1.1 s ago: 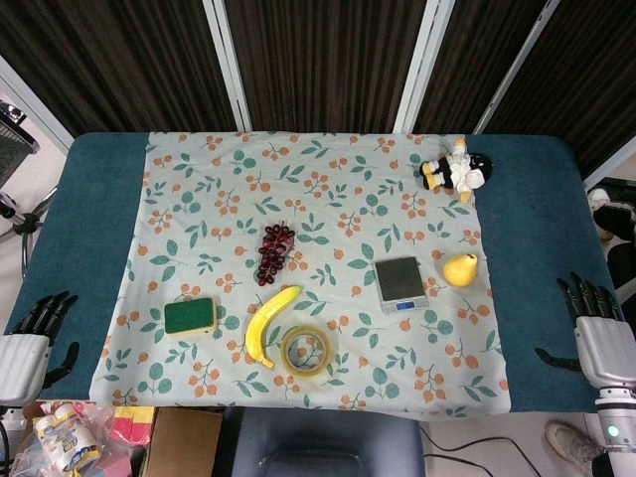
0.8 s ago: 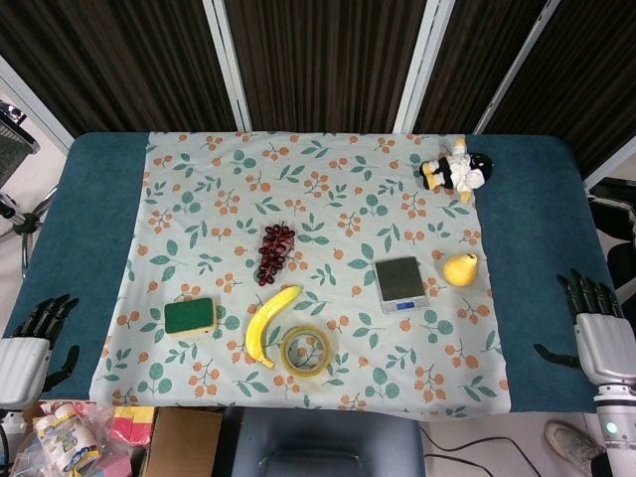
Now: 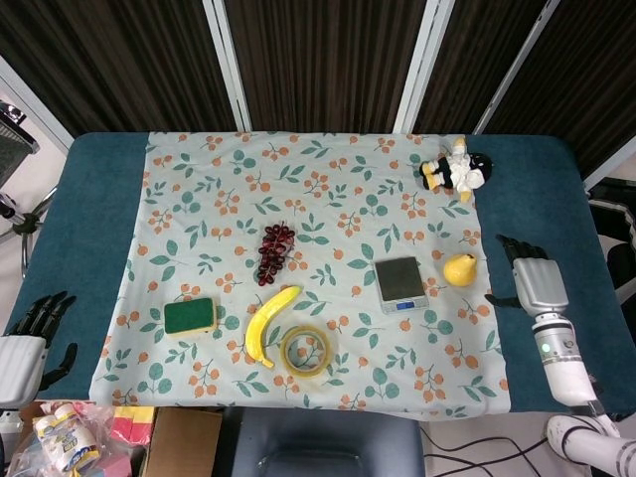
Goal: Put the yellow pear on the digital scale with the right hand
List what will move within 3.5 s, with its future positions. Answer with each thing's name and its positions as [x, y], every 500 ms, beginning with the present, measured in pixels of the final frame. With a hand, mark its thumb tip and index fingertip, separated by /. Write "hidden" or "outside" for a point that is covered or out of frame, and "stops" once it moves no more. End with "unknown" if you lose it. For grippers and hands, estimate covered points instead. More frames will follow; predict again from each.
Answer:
yellow pear: [460, 269] [460, 269] [462, 267] [445, 264] [422, 271] [411, 275] stops
right robot hand: [486, 296]/[498, 236] [463, 287]/[470, 240] [460, 283]/[473, 252] [444, 279]/[455, 247] [424, 287]/[429, 253] [417, 294]/[416, 252] [427, 294]/[428, 237] [499, 310]/[520, 244]

